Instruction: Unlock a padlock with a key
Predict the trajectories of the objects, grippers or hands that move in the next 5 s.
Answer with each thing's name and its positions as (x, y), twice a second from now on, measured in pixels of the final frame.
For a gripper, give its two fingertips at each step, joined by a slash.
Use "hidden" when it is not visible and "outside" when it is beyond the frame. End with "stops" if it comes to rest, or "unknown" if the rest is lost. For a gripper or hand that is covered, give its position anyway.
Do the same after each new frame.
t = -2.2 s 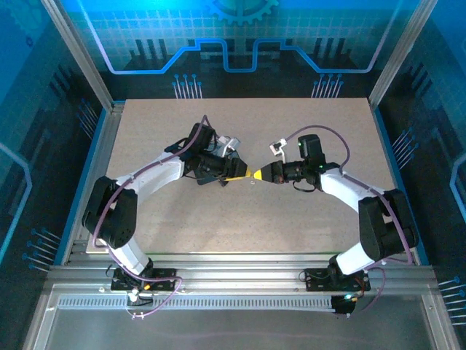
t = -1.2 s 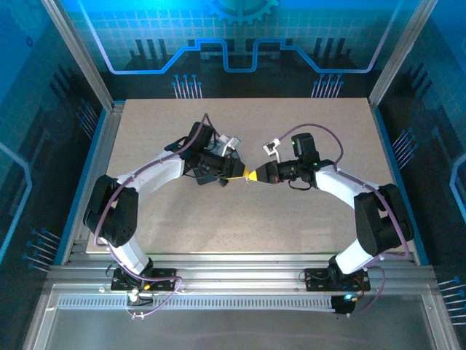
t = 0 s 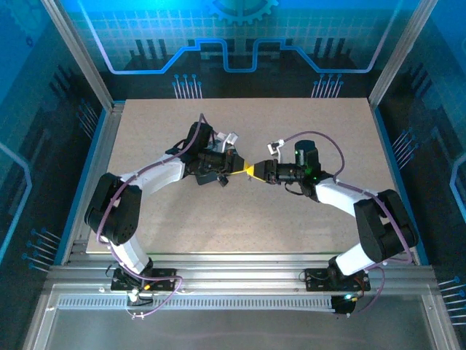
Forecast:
small silver keys on a ring: (248, 173) (248, 172) (250, 171) (255, 175) (257, 179) (259, 179) (260, 180) (260, 182) (260, 176) (260, 168) (258, 168)
small dark padlock: (223, 180) (223, 180) (223, 180) (223, 180) hidden hidden hidden (232, 169) (237, 165) (245, 159) (245, 160)
blue patterned tin box: (214, 160) (214, 160) (214, 160) (214, 160) (214, 160) (213, 159) (213, 158) (224, 153) (233, 150) (242, 147) (241, 150)
robot's left gripper: (249, 165)/(249, 165) (249, 163)/(249, 163) (247, 163)/(250, 162) (229, 161)/(237, 157) (219, 182)/(234, 178) (212, 179)/(226, 172) (218, 177)/(224, 174) (226, 172)/(231, 168) (244, 158)/(247, 152) (248, 155)/(250, 149) (248, 157)/(250, 151)
robot's right gripper: (248, 170)/(250, 171) (250, 169)/(250, 170) (253, 168)/(253, 168) (259, 174)/(259, 174) (259, 177)/(259, 177) (262, 176)/(262, 176) (263, 178)/(263, 178) (263, 181)/(263, 181) (263, 175)/(263, 175) (264, 167)/(264, 167) (262, 168)/(262, 168)

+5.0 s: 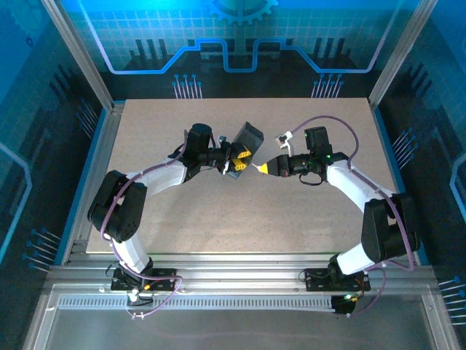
small silver keys on a ring: (258, 168) (258, 168) (257, 167) (255, 167) (253, 166) (251, 166) (249, 165) (247, 165) (246, 167) (245, 172) (248, 184)
small dark padlock: (245, 160) (245, 159) (244, 159) (243, 160) (241, 160) (239, 160) (238, 159) (237, 158) (234, 159) (227, 164) (219, 174)
blue patterned tin box: (241, 150) (241, 149) (241, 150) (239, 150) (237, 151) (235, 152) (233, 151) (232, 150) (229, 150) (223, 152) (213, 159)
robot's left gripper: (248, 157)/(250, 151) (248, 157)/(250, 150) (248, 157)/(250, 150) (247, 158)/(249, 152) (245, 159)/(247, 153) (243, 159)/(245, 153) (241, 158)/(243, 152) (241, 157)/(243, 151) (238, 157)/(240, 151) (228, 162)/(231, 156) (217, 171)/(222, 166)
robot's right gripper: (262, 168)/(262, 168) (261, 167)/(261, 167) (260, 166)/(260, 166) (259, 167)/(259, 167) (257, 167)/(257, 167) (255, 164)/(255, 164) (251, 164)/(251, 164) (251, 163)/(251, 163) (248, 164)/(248, 164) (248, 170)/(248, 170) (250, 182)/(250, 182)

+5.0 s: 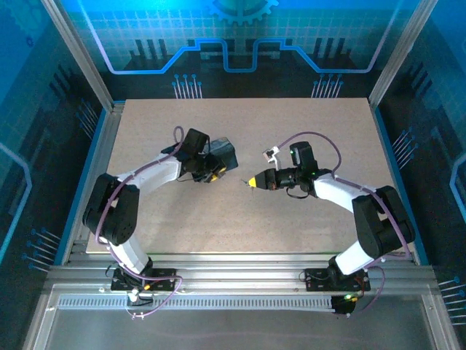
robot's left gripper: (217, 171)/(222, 167) (218, 180)/(225, 175) (221, 174)/(232, 171) (238, 176)/(245, 178) (242, 177)/(247, 178) (243, 178)/(245, 178) (245, 177)/(245, 177) (247, 175)/(247, 175) (247, 174)/(247, 174) stops

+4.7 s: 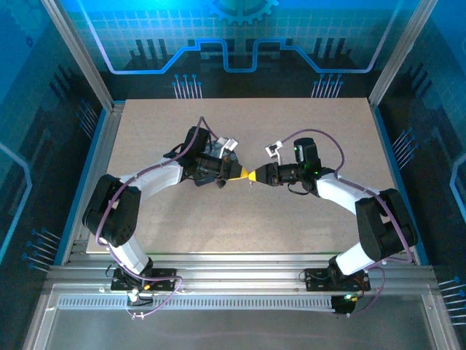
robot's left gripper: (248, 172)/(248, 172) (248, 171)/(248, 171) (247, 170)/(248, 170) (230, 165)/(237, 163) (222, 178)/(233, 176) (239, 173)/(246, 174) (242, 176)/(247, 177) (244, 177)/(246, 177) (245, 176)/(245, 176) (248, 165)/(248, 165) (249, 163)/(249, 163)
robot's right gripper: (249, 176)/(251, 176) (249, 174)/(250, 174) (249, 174)/(249, 174) (250, 181)/(250, 181) (250, 182)/(250, 182) (250, 184)/(250, 184) (246, 183)/(246, 183) (245, 182)/(245, 182) (246, 181)/(247, 181) (255, 175)/(260, 180) (251, 165)/(257, 169)

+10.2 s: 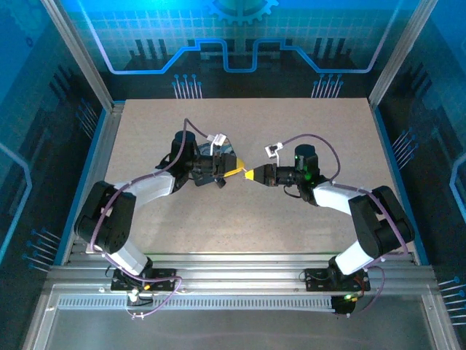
small silver keys on a ring: (245, 174) (248, 179) (247, 182) (248, 182) (248, 184) (247, 184) (247, 184) (249, 187) (251, 183) (249, 178) (247, 174)
small dark padlock: (220, 181) (220, 181) hidden hidden hidden hidden hidden (224, 172) (235, 166) stops
blue patterned tin box: (212, 161) (212, 161) (212, 161) (212, 161) (212, 159) (210, 157) (208, 156) (221, 154) (232, 151) stops
robot's left gripper: (242, 163)/(245, 162) (218, 163)/(227, 162) (209, 188)/(222, 185) (213, 180)/(225, 177) (214, 175)/(225, 171) (208, 176)/(218, 171) (210, 174)/(216, 172) (223, 169)/(229, 166) (236, 162)/(240, 158) stops
robot's right gripper: (247, 173)/(247, 173) (249, 179)/(249, 179) (249, 182)/(249, 182) (250, 183)/(250, 183) (249, 184)/(249, 184) (249, 185)/(249, 185) (249, 186)/(249, 186) (251, 188)/(251, 188) (254, 181)/(254, 181) (252, 174)/(252, 174) (249, 172)/(249, 172)

